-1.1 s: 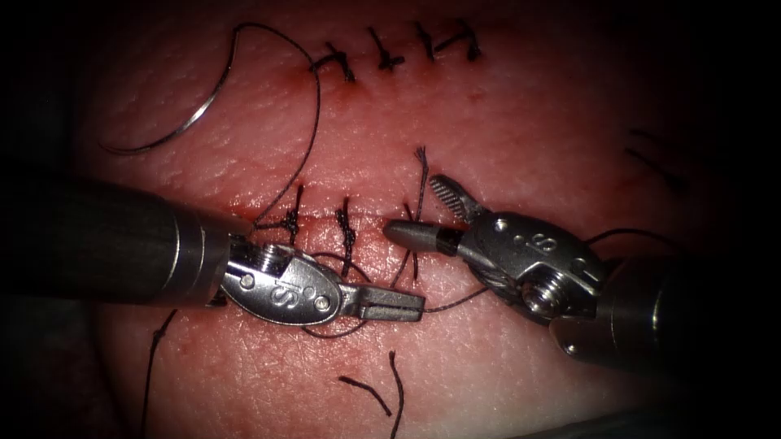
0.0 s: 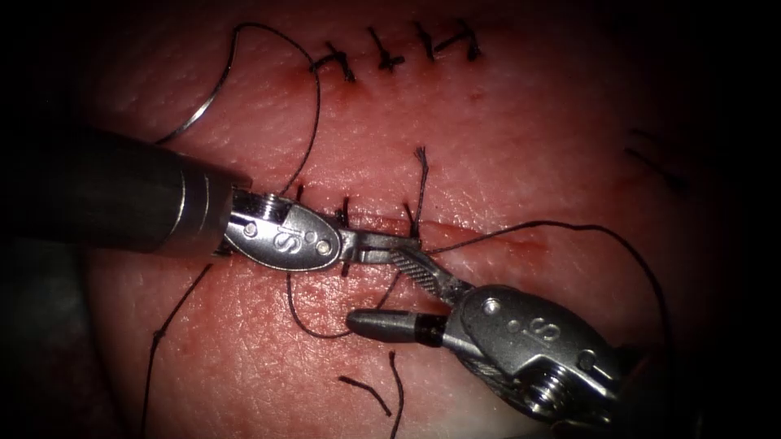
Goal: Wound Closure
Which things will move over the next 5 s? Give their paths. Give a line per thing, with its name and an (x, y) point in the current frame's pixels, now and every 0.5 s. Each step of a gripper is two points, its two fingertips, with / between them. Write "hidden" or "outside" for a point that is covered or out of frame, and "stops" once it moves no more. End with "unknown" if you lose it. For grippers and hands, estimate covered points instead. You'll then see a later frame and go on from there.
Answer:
black suture thread: (471, 243) (468, 237) (466, 230) (461, 220) (447, 195) (433, 169) (442, 164) (465, 172) (489, 181) (492, 175) (489, 171)
left gripper: (420, 243)/(419, 257) (449, 230)/(447, 247) (478, 218)/(475, 237) (499, 202)/(496, 222) (489, 167)/(485, 187) (479, 133)/(474, 152) (459, 123)/(456, 140) (434, 129)/(433, 144) (408, 134)/(410, 148) (384, 136)/(390, 153) (367, 160)/(376, 176)
right gripper: (348, 321)/(394, 254) (347, 289)/(378, 243) (346, 258)/(362, 233) (339, 237)/(343, 228) (308, 255)/(311, 245) (277, 274)/(279, 262) (286, 264)/(290, 246) (321, 234)/(329, 208) (355, 205)/(369, 171) (380, 210)/(401, 165) (400, 210)/(423, 169)

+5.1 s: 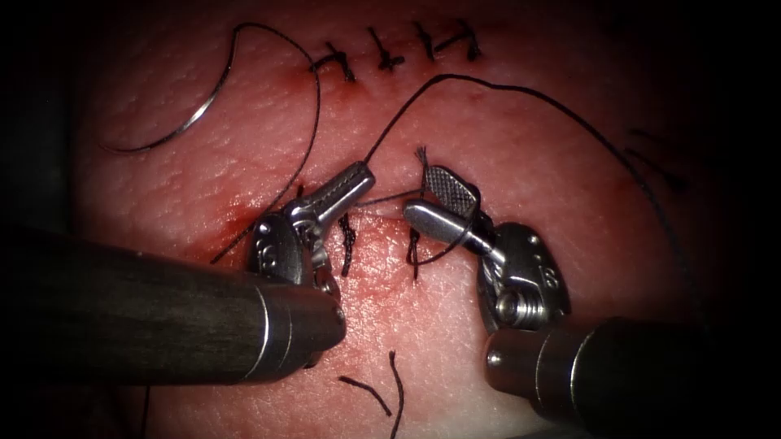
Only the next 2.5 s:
black suture thread: (488, 171) (483, 187) (477, 203) (466, 210) (457, 216) (454, 219)
left gripper: (364, 165)/(373, 180) (385, 203)/(393, 220) (407, 241)/(413, 259) (408, 247)/(412, 267) (403, 247)/(406, 265) (402, 248)/(404, 266)
right gripper: (404, 210)/(427, 169) (401, 198)/(436, 168) (397, 186)/(445, 166) (383, 174)/(430, 154) (383, 169)/(415, 153) (395, 168)/(406, 159)

